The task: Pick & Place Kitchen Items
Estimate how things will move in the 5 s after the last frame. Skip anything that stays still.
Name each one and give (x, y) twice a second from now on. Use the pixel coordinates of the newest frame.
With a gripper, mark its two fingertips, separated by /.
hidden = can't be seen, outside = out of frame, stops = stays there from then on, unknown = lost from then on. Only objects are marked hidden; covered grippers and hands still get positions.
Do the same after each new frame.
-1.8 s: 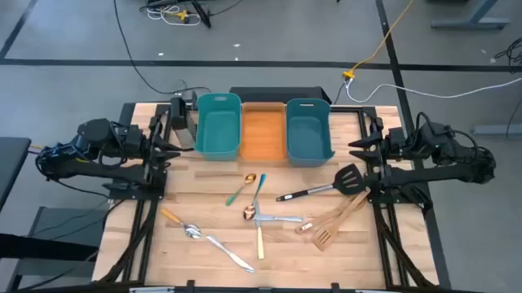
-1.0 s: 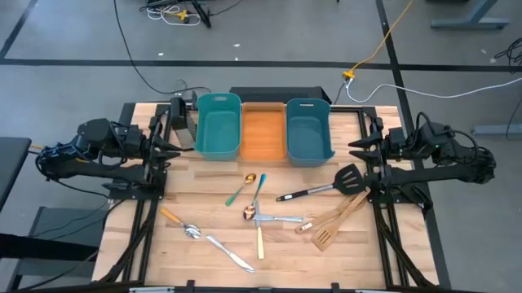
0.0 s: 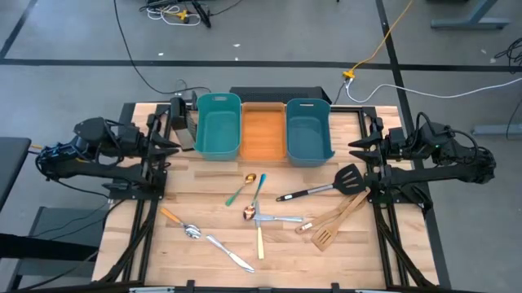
robot's left gripper: (182, 146)/(182, 150) (210, 156)/(210, 160) (222, 162)/(223, 165) (233, 179)/(234, 182) (237, 185)/(238, 188) (241, 179)/(246, 189) (242, 183)/(247, 192) (239, 184)/(245, 193) (240, 186)/(242, 189) (240, 187)/(240, 188) (243, 190)/(243, 190)

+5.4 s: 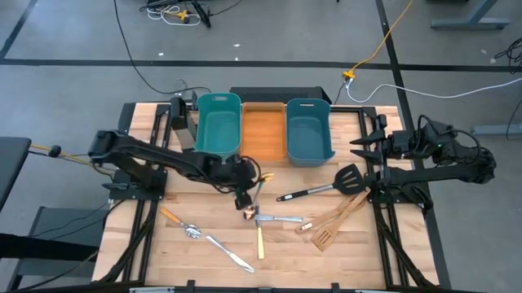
gold spoon with green handle: (254, 182) (257, 162) (261, 149) (263, 144) (264, 143) (264, 143) (264, 143) (267, 141) (271, 137) (279, 134) (302, 130)
robot's left gripper: (255, 184)/(255, 185) (266, 160)/(266, 161) (269, 148)/(269, 149) (269, 144)/(269, 145) (269, 144)/(269, 145) (269, 144)/(269, 145) (269, 144)/(269, 145) (269, 145)/(269, 146) (267, 143)/(267, 148) (259, 145)/(260, 150) (259, 146)/(259, 151)
robot's right gripper: (349, 151)/(348, 143) (339, 147)/(338, 140) (294, 154)/(294, 147) (275, 155)/(275, 148) (267, 156)/(268, 144) (262, 152)/(264, 140) (259, 152)/(260, 143) (253, 151)/(253, 148) (255, 149)/(256, 146) (276, 134)/(278, 132) (301, 125)/(302, 123)

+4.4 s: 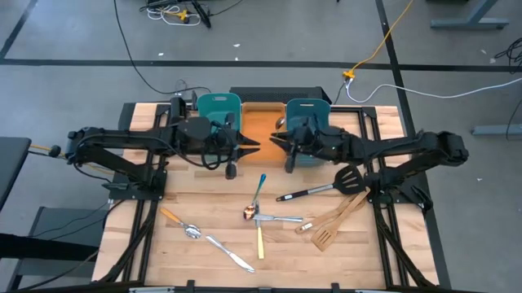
gold spoon with green handle: (274, 134) (297, 131) (311, 130) (312, 134) stops
robot's left gripper: (260, 145)/(260, 149) (259, 146)/(259, 151) (259, 146)/(259, 151) (259, 146)/(259, 151) (259, 146)/(259, 151) (259, 146)/(259, 151) (258, 147)/(258, 152) (249, 158)/(250, 162) (246, 174)/(247, 177) (245, 195)/(247, 198) (251, 205)/(253, 208)
robot's right gripper: (271, 137)/(272, 134) (297, 127)/(299, 125) (309, 131)/(311, 130) (308, 140)/(310, 139) (310, 141)/(312, 140) (309, 141)/(315, 138) (308, 136)/(312, 133) (297, 132)/(300, 130) (287, 133)/(289, 131) stops

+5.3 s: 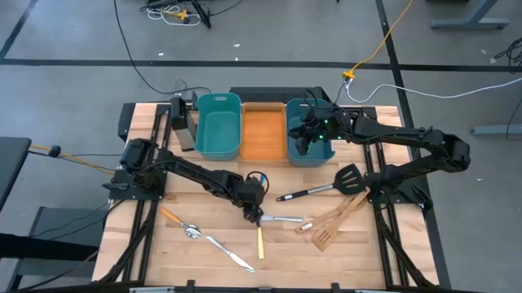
iridescent spoon with blue handle: (254, 199) (254, 199) (254, 199) (254, 199) (254, 199) (254, 198) (253, 197) (253, 196) (251, 193) (248, 188) (245, 164)
robot's left gripper: (251, 202)/(255, 207) (253, 197)/(259, 203) (254, 192)/(260, 198) (252, 193)/(258, 199) (252, 194)/(257, 199) (254, 195)/(258, 201) (251, 195)/(255, 201) (253, 197)/(253, 198) (252, 195)/(253, 196) (248, 189)/(248, 189) (245, 168)/(245, 169)

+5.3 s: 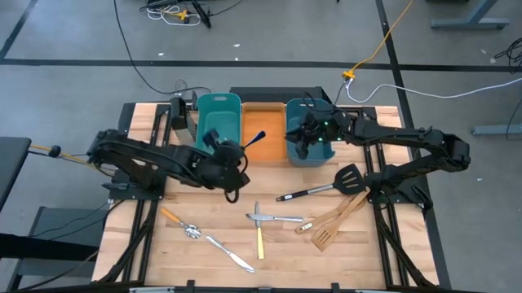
iridescent spoon with blue handle: (244, 147) (250, 138) (259, 138) (260, 139) (268, 143) (275, 144) (278, 142) (283, 137) (293, 128) (307, 123) (310, 122)
robot's left gripper: (243, 148)/(244, 149) (251, 137)/(252, 138) (260, 137)/(260, 138) (262, 139)/(262, 139) (268, 141)/(268, 142) (276, 144)/(277, 145) (274, 143)/(275, 147) (257, 137)/(258, 141) (241, 142)/(242, 145) stops
robot's right gripper: (284, 138)/(286, 135) (272, 143)/(272, 139) (273, 147)/(272, 141) (273, 144)/(272, 135) (276, 145)/(274, 131) (274, 139)/(274, 137) (273, 138)/(273, 138) (273, 131)/(273, 131) (291, 111)/(291, 111) (304, 101)/(304, 101) (300, 111)/(300, 111)

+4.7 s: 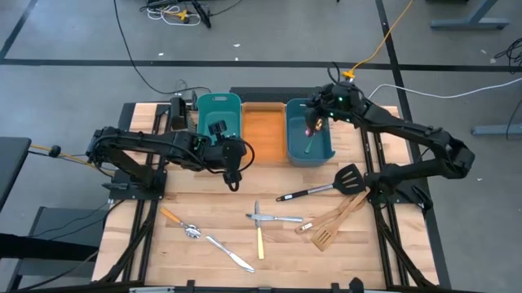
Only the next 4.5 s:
iridescent spoon with blue handle: (312, 120) (309, 124) (305, 127) (302, 130) (302, 132) (302, 135) stops
robot's right gripper: (305, 103)/(305, 103) (299, 114)/(299, 114) (301, 118)/(302, 117) (302, 117)/(302, 117) (301, 113)/(302, 112) (301, 108)/(307, 104) (301, 131)/(305, 126) (304, 163)/(306, 156) (305, 188)/(306, 180) (296, 212)/(297, 203)

